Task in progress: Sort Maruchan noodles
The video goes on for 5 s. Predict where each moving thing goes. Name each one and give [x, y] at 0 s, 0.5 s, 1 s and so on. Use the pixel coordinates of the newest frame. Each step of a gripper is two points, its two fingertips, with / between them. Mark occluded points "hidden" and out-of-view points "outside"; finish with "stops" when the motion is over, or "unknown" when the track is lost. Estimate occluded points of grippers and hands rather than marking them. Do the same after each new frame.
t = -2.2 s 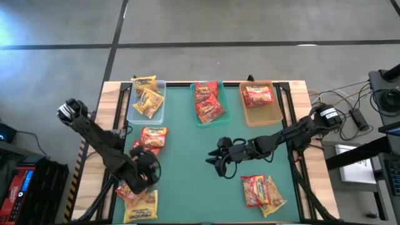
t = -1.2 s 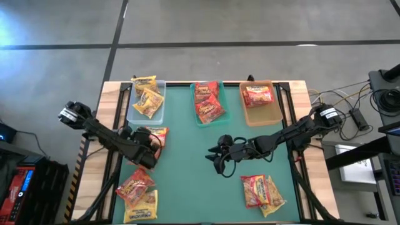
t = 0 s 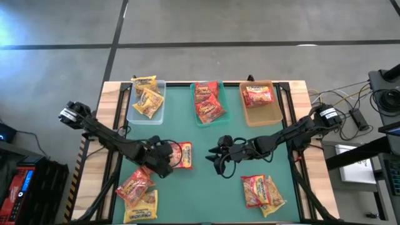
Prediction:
red and yellow noodle packet: [179, 155] [186, 154] [192, 152] [196, 151] [195, 151] [187, 157] [196, 149] stops
robot's left gripper: [172, 153]/[173, 156] [173, 157]/[174, 159] [186, 158]/[187, 161] [191, 154]/[192, 157] [189, 157]/[191, 160] [186, 162]/[187, 165] [187, 159]/[188, 162] [193, 157]/[194, 159] [193, 154]/[195, 156] [192, 156]/[194, 158] [192, 158]/[193, 160]
robot's right gripper: [206, 156]/[208, 151] [211, 160]/[214, 155] [212, 160]/[216, 155] [213, 157]/[216, 153] [211, 154]/[215, 150] [208, 149]/[213, 145] [202, 150]/[207, 144] [203, 145]/[209, 139] [203, 144]/[209, 139] [203, 147]/[209, 141] [198, 151]/[205, 145]

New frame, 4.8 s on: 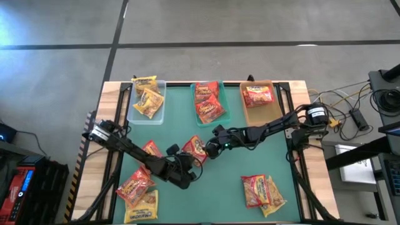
red and yellow noodle packet: [194, 151] [194, 151] [197, 148] [200, 146] [204, 143] [241, 125] [263, 114] [261, 114] stops
robot's left gripper: [192, 157]/[193, 160] [191, 158]/[193, 160] [191, 157]/[192, 160] [190, 156]/[192, 159] [181, 152]/[183, 155] [182, 150]/[183, 153] [182, 149]/[184, 151] [182, 147]/[184, 150] [183, 146]/[184, 149] [183, 144]/[185, 146] [183, 142]/[185, 145]
robot's right gripper: [202, 148]/[209, 141] [194, 154]/[200, 148] [194, 155]/[198, 150] [195, 155]/[197, 152] [204, 146]/[206, 143] [242, 121]/[245, 117] [259, 114]/[262, 109] [260, 112]/[261, 106] [261, 113]/[262, 108] [266, 103]/[268, 95] [268, 94]/[271, 86]

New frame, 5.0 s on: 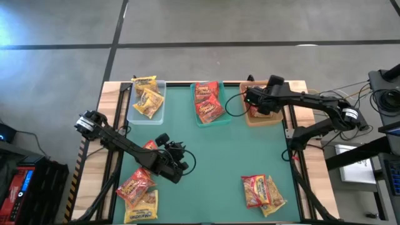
red noodle packet: [148, 157] [148, 157] [148, 157] [150, 157] [154, 158] [172, 165] [181, 169] [184, 167] [190, 165] [196, 162] [196, 162]
robot's left gripper: [183, 142]/[185, 145] [187, 146]/[189, 148] [194, 161]/[196, 164] [150, 149]/[153, 151] [145, 157]/[146, 158] [174, 166]/[175, 167] [181, 156]/[182, 158] [169, 171]/[169, 172] [180, 163]/[181, 164] [190, 165]/[191, 166] [189, 166]/[190, 167]
robot's right gripper: [268, 94]/[271, 86] [248, 126]/[255, 121] [240, 158]/[247, 153] [223, 168]/[228, 162] [222, 169]/[227, 163] [219, 170]/[224, 164] [208, 171]/[211, 164] [200, 179]/[203, 172] [198, 177]/[202, 169] [207, 164]/[212, 158] [207, 163]/[213, 155]

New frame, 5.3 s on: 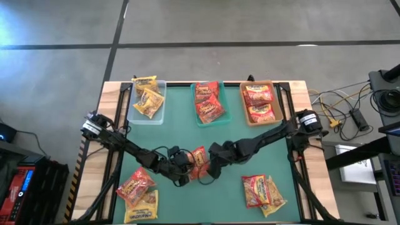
red noodle packet: [196, 162] [198, 162] [198, 162] [198, 161] [198, 160] [200, 151] [206, 128] [211, 110] [211, 109] [213, 108] [214, 109]
robot's left gripper: [189, 166]/[190, 168] [189, 166]/[190, 167] [190, 164]/[190, 165] [192, 159]/[192, 160] [192, 158]/[193, 159] [182, 155]/[183, 156] [180, 153]/[180, 154] [179, 150]/[180, 152] [179, 150]/[180, 152] [173, 154]/[174, 155] [143, 174]/[143, 175]
robot's right gripper: [209, 165]/[214, 157] [208, 159]/[214, 152] [199, 160]/[205, 156] [195, 162]/[200, 158] [197, 161]/[200, 159] [198, 161]/[199, 160] [198, 143]/[199, 142] [214, 105]/[215, 103] [215, 105]/[217, 100] [202, 127]/[204, 120] [203, 165]/[203, 156]

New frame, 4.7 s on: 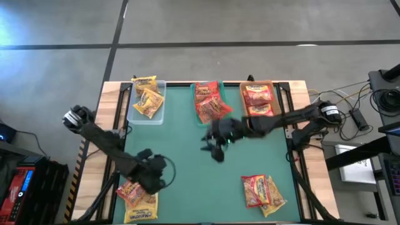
red noodle packet: [135, 187] [137, 186] [142, 182] [162, 168] [192, 157] [197, 156] stops
robot's left gripper: [163, 167]/[163, 169] [134, 181]/[135, 182] [130, 191]/[131, 192] [156, 172]/[156, 173] [193, 162]/[194, 164] [184, 151]/[185, 152] [184, 150]/[184, 152] [183, 150]/[184, 152] [183, 147]/[186, 151] [188, 150]/[190, 155] [189, 148]/[191, 152]
robot's right gripper: [201, 147]/[202, 139] [205, 169]/[205, 160] [205, 170]/[205, 161] [205, 170]/[205, 162] [201, 176]/[203, 169] [201, 166]/[204, 159] [204, 167]/[207, 161] [206, 167]/[208, 161] [204, 169]/[207, 164] [203, 161]/[206, 156] [205, 164]/[209, 159]

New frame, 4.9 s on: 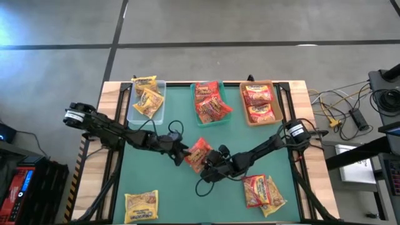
robot's left gripper: [189, 148]/[191, 153] [188, 146]/[192, 149] [194, 152]/[197, 155] [196, 155]/[198, 158] [197, 156]/[198, 158] [200, 142]/[200, 143] [197, 145]/[198, 148] [194, 144]/[196, 149] [196, 151]/[198, 155] [202, 157]/[203, 161] [202, 158]/[202, 160]
robot's right gripper: [205, 164]/[209, 159] [205, 164]/[209, 159] [205, 163]/[208, 158] [205, 164]/[208, 158] [212, 169]/[214, 162] [215, 171]/[218, 165] [211, 163]/[215, 158] [212, 164]/[216, 159] [211, 164]/[214, 158] [210, 163]/[214, 158] [215, 171]/[218, 165]

